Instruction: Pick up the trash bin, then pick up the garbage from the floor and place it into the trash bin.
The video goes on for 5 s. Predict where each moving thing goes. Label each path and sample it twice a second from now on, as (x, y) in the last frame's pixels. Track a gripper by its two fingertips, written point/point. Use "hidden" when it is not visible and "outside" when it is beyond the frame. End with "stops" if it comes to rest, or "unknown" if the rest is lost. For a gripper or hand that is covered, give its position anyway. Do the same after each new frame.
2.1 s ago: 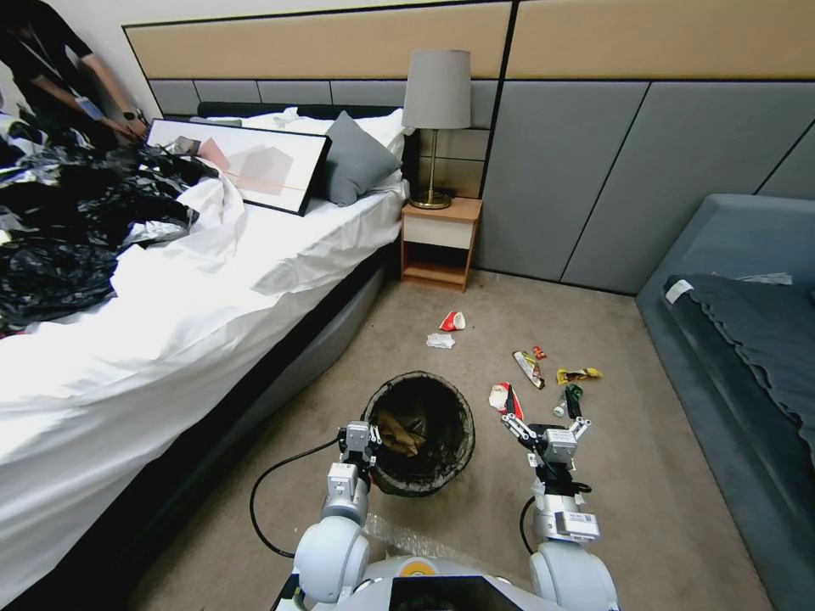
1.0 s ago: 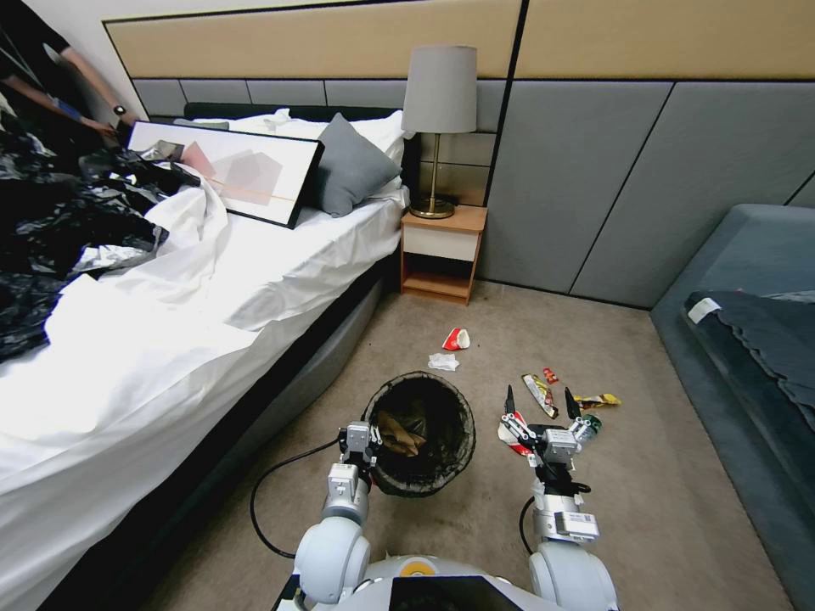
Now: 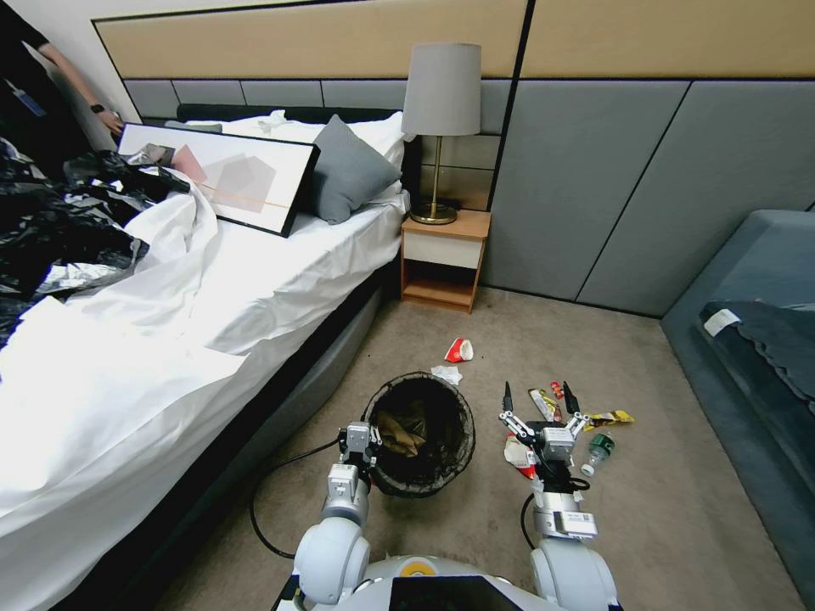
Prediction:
large crushed red and white paper cup: (521, 456) (520, 454) (520, 453) (520, 452) (520, 451) (522, 450) (524, 449) (528, 451) (512, 408) (492, 354) (442, 377)
robot's right gripper: (563, 385)/(507, 385) (552, 395)/(503, 394) (543, 407)/(500, 407) (536, 433)/(498, 435) (539, 444)/(503, 444) (534, 448)/(502, 447) (529, 449)/(513, 448) (524, 453)/(524, 453) (523, 424)/(523, 424) (503, 349)/(503, 349) (438, 368)/(438, 368)

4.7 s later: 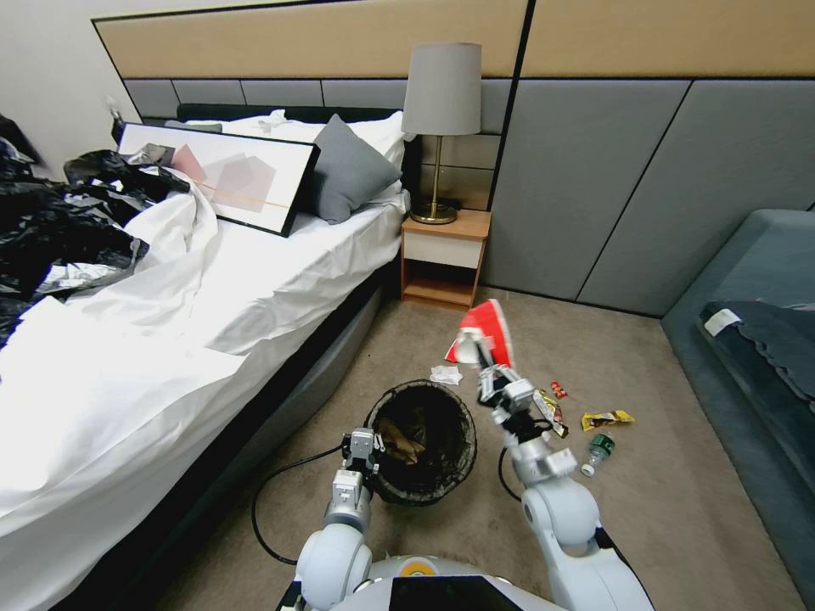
large crushed red and white paper cup: (485, 336) (414, 404) (413, 435) (414, 438) (405, 447) (410, 442) (420, 438) (417, 434) (414, 434) (409, 435) (407, 434)
robot's right gripper: (475, 345)/(474, 345) (415, 398)/(415, 398) (401, 449)/(401, 449) (415, 439)/(411, 442) (428, 427)/(404, 446) (440, 418)/(402, 446) (463, 410)/(425, 436) (484, 415)/(445, 437) (493, 423)/(452, 440) (537, 406)/(486, 412) (578, 413)/(520, 408)

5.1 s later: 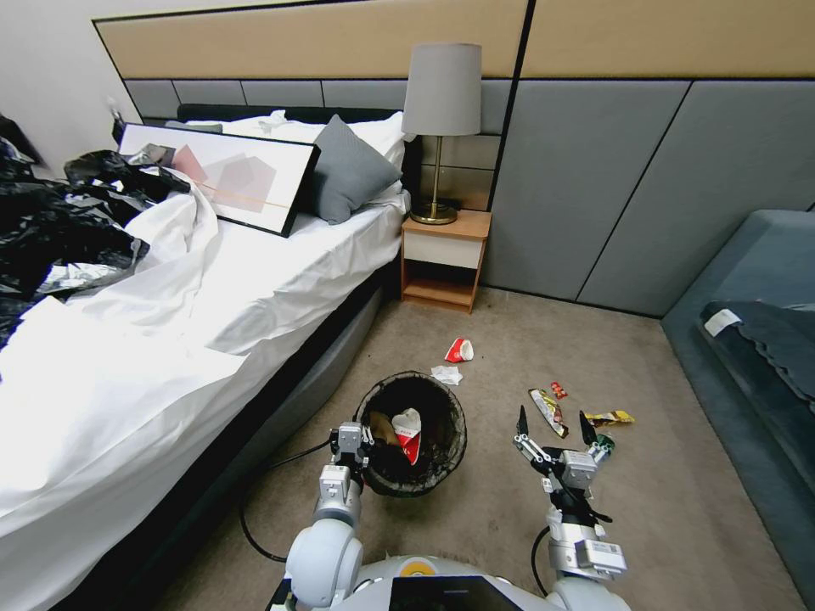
long silver and gold snack wrapper: (549, 412) (549, 412) (549, 412) (556, 428) (574, 466) stops
clear plastic bottle with green label: (597, 453) (597, 453) (597, 453) (609, 472) (638, 524) (638, 524) hidden hidden (638, 524) stops
robot's right gripper: (579, 414)/(522, 409) (586, 414)/(528, 406) (584, 411)/(526, 403) (582, 411)/(525, 404) (580, 409)/(523, 403) (585, 400)/(527, 395) (606, 374)/(551, 371) (607, 398)/(561, 398) (599, 432)/(559, 433) (602, 451)/(565, 452) (604, 466)/(567, 464)

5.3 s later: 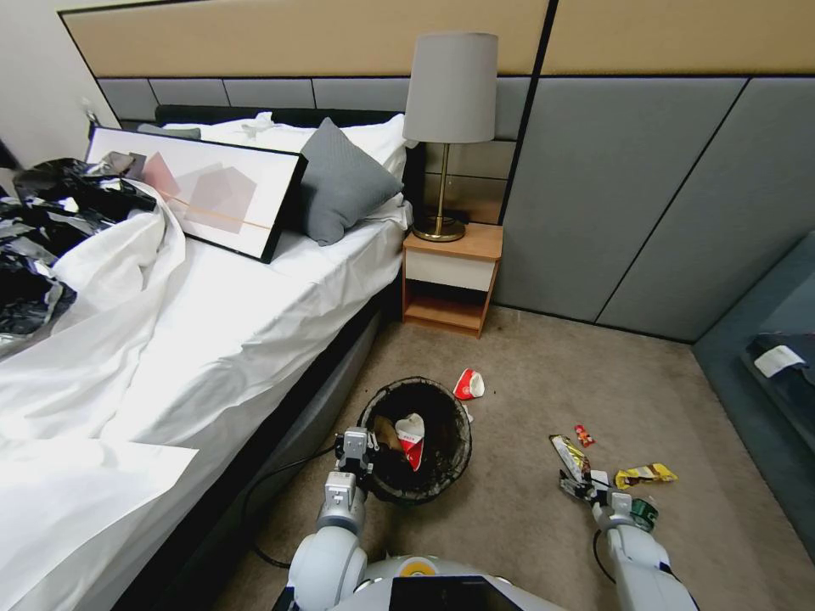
long silver and gold snack wrapper: (573, 465) (569, 460) (578, 458) (579, 447) (523, 442) (466, 438) (420, 435) (420, 437) (412, 452) (409, 456) (407, 457)
robot's right gripper: (597, 476)/(562, 472) (581, 474)/(562, 470) (572, 474)/(571, 474) (573, 454)/(572, 454) (524, 385)/(524, 385) (447, 416)/(447, 416) (421, 454)/(421, 454) (424, 455)/(418, 462) (435, 442)/(411, 469) (444, 438)/(411, 475) (522, 384)/(471, 404)

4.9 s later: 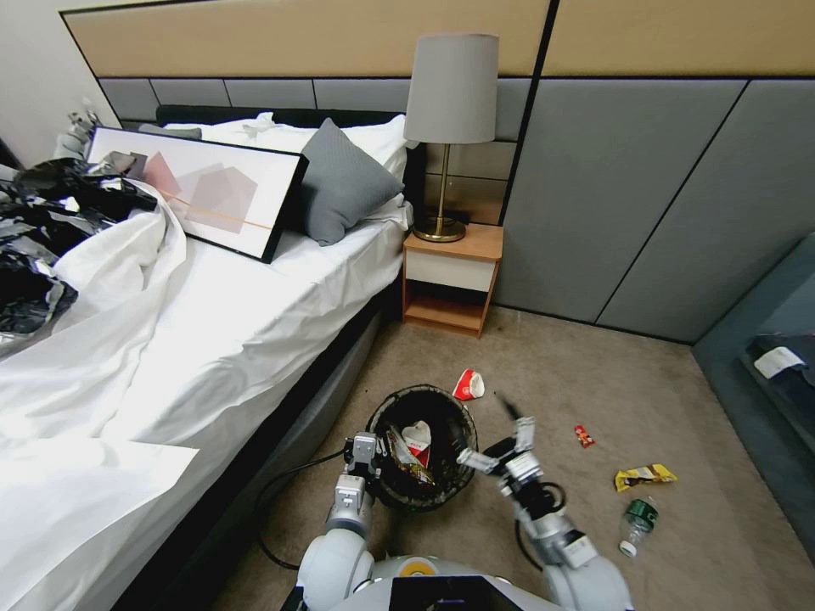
clear plastic bottle with green label: (638, 524) (638, 524) (638, 524) (638, 524) (638, 524) (644, 527) (628, 518) (570, 477) (556, 454) (550, 452) (550, 452)
robot's right gripper: (498, 393)/(451, 419) (605, 389)/(549, 390) (631, 441)/(580, 433) (653, 483)/(603, 470) (694, 518)/(639, 501) (701, 539)/(645, 519) (665, 544)/(616, 523) (655, 549)/(612, 528) (644, 538)/(616, 525) (633, 520)/(623, 516) (645, 503)/(612, 491)

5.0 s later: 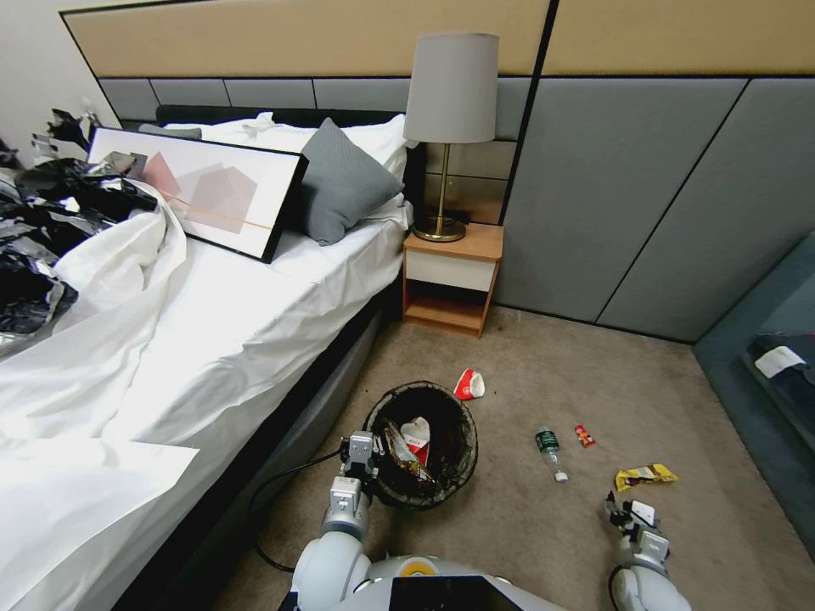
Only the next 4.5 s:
clear plastic bottle with green label: (550, 452) (550, 452) (550, 452) (550, 452) (550, 452) (547, 451) (547, 452) (530, 447) (482, 432) (434, 417)
robot's right gripper: (645, 503)/(612, 491) (639, 452)/(598, 441) (618, 444)/(578, 436) (578, 452)/(542, 447) (572, 453)/(539, 448) (558, 455)/(531, 450) (555, 458)/(543, 456) (555, 449)/(546, 447) (529, 379)/(518, 380) (454, 397)/(444, 404)

